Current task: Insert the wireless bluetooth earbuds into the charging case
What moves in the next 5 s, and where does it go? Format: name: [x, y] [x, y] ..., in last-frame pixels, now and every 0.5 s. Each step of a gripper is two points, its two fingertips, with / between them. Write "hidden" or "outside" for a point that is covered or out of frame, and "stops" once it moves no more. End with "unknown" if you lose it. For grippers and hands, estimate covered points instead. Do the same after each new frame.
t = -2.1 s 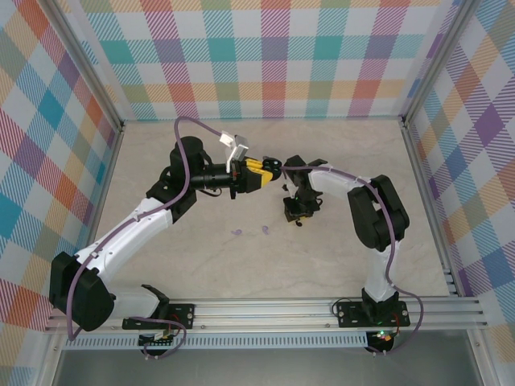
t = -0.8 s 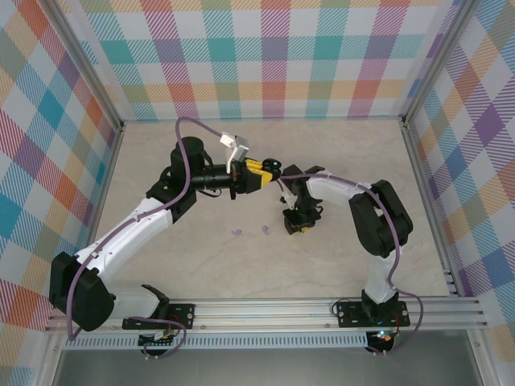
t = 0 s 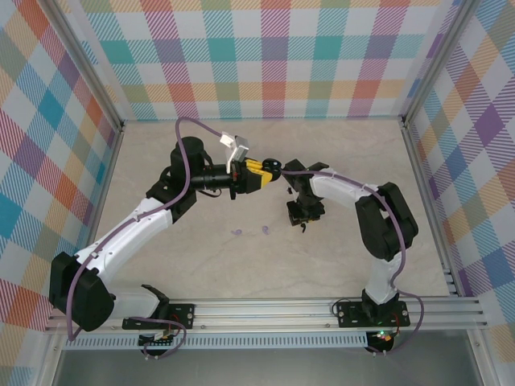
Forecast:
black charging case: [271, 170] [271, 170] [271, 169] [270, 167] [261, 162] [256, 160] stops
black earbud: [303, 228] [304, 228] [305, 227] [306, 225] [302, 219] stops
robot's left gripper: [269, 172]/[270, 176] [269, 172]/[270, 176] [269, 172]/[270, 176] [268, 170]/[270, 173] [257, 161]/[260, 164] [254, 162]/[256, 164] stops
robot's right gripper: [297, 224]/[306, 221] [299, 227]/[307, 225] [300, 227]/[305, 225] [303, 223]/[307, 222] [299, 212]/[303, 211] [293, 218]/[297, 216] stops

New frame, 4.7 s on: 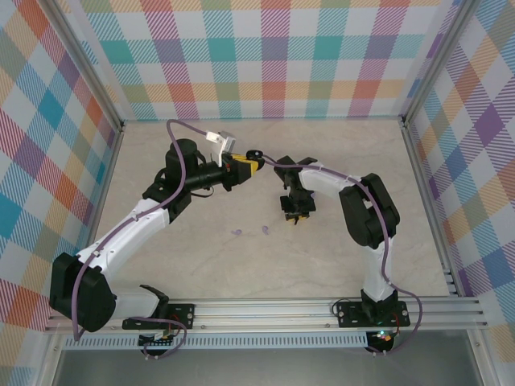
black charging case: [254, 160] [254, 160] [252, 164] [256, 174] [265, 183] [271, 186] [273, 187] [274, 184] stops
robot's left gripper: [253, 162]/[256, 164] [253, 162]/[256, 165] [250, 165]/[253, 166] [254, 178]/[258, 179] [263, 185]/[266, 186] [270, 187]/[271, 190] [272, 188]/[274, 191] [274, 186]/[275, 189] stops
robot's right gripper: [292, 220]/[297, 219] [295, 219]/[299, 218] [296, 205]/[301, 204] [292, 190]/[297, 189] [287, 183]/[291, 182] [286, 173]/[290, 172] [281, 176]/[284, 174] [279, 177]/[283, 175] [278, 178]/[282, 176] stops

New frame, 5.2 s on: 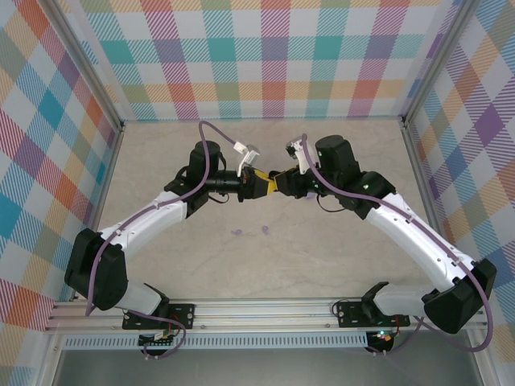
black charging case: [274, 181] [274, 180] [275, 179] [275, 179] [273, 177] [274, 178] [272, 178] [269, 177] [262, 177] [245, 183] [239, 183]
robot's left gripper: [275, 183]/[276, 186] [274, 182]/[276, 185] [274, 181]/[276, 184] [274, 181]/[275, 183] [272, 179]/[273, 182] [273, 182]/[274, 186] [275, 184]/[275, 188] [273, 180]/[275, 183] [262, 176]/[266, 176] [242, 185]/[245, 184] [238, 182]/[241, 181]
robot's right gripper: [274, 179]/[280, 176] [276, 180]/[284, 175] [280, 179]/[289, 175] [283, 179]/[294, 174] [294, 170]/[305, 167] [283, 175]/[289, 174] [279, 175]/[283, 173] [289, 174]/[296, 172] [297, 177]/[305, 176] [298, 181]/[307, 179] [298, 183]/[307, 181]

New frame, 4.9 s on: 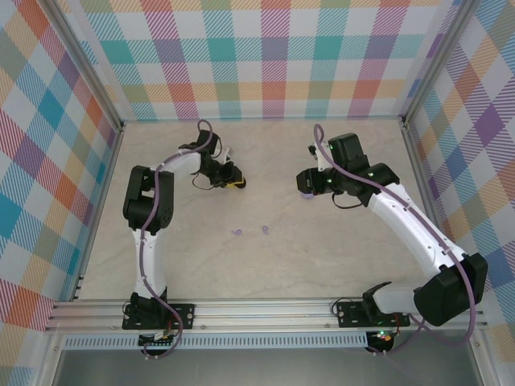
purple charging case: [308, 192] [308, 192] hidden [308, 192] [308, 192] [308, 192] [306, 194] [303, 196] [292, 202] [281, 205] [279, 204]
robot's left gripper: [238, 183]/[241, 182] [229, 185]/[243, 180] [213, 177]/[231, 173] [209, 188]/[226, 183] [212, 190]/[229, 184] [213, 191]/[229, 185] [213, 192]/[229, 186] [213, 193]/[229, 187] [215, 199]/[232, 193] [228, 203]/[244, 197] [236, 201]/[250, 193]
robot's right gripper: [298, 182]/[307, 180] [298, 185]/[308, 183] [300, 191]/[312, 190] [305, 183]/[321, 184] [302, 185]/[320, 186] [299, 193]/[316, 193] [299, 193]/[314, 192] [297, 195]/[310, 194] [282, 203]/[295, 203] [270, 203]/[286, 205] [273, 192]/[292, 196]

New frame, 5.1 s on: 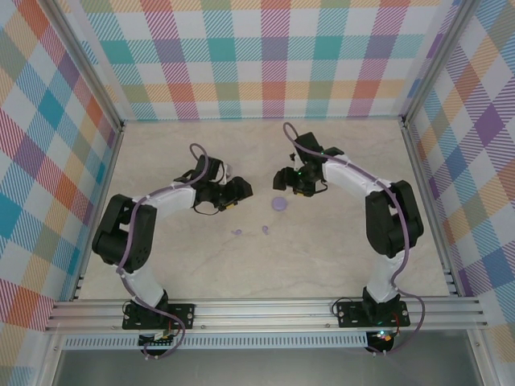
purple charging case: [279, 203] [279, 204] [279, 204] [278, 205] [278, 206] [278, 206] [279, 206] [280, 206] [280, 205] [281, 198] [282, 186]
robot's left gripper: [238, 202]/[252, 195] [256, 205]/[267, 199] [265, 204]/[272, 200] [269, 204]/[276, 200] [272, 205]/[279, 201] [273, 205]/[280, 200] [273, 205]/[282, 201] [274, 206]/[280, 203] [277, 206]/[281, 203] stops
robot's right gripper: [277, 188]/[294, 192] [286, 194]/[295, 197] [283, 200]/[289, 202] [283, 204]/[288, 206] [283, 205]/[287, 207] [284, 204]/[287, 206] [284, 205]/[287, 206] [284, 205]/[287, 206] [285, 204]/[288, 206] [286, 205]/[289, 207] [293, 190]/[300, 193]

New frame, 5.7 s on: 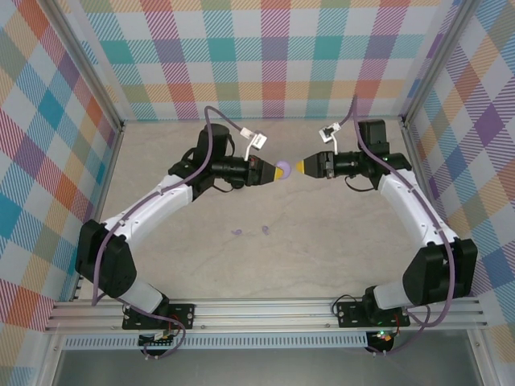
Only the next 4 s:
robot's right gripper: [297, 167]/[302, 166] [293, 170]/[295, 166] [287, 173]/[288, 170] [285, 174]/[286, 172] [284, 170]/[285, 169] [285, 168]/[285, 167] [285, 167]/[285, 165] [285, 167]/[286, 166] [285, 169]/[290, 164]

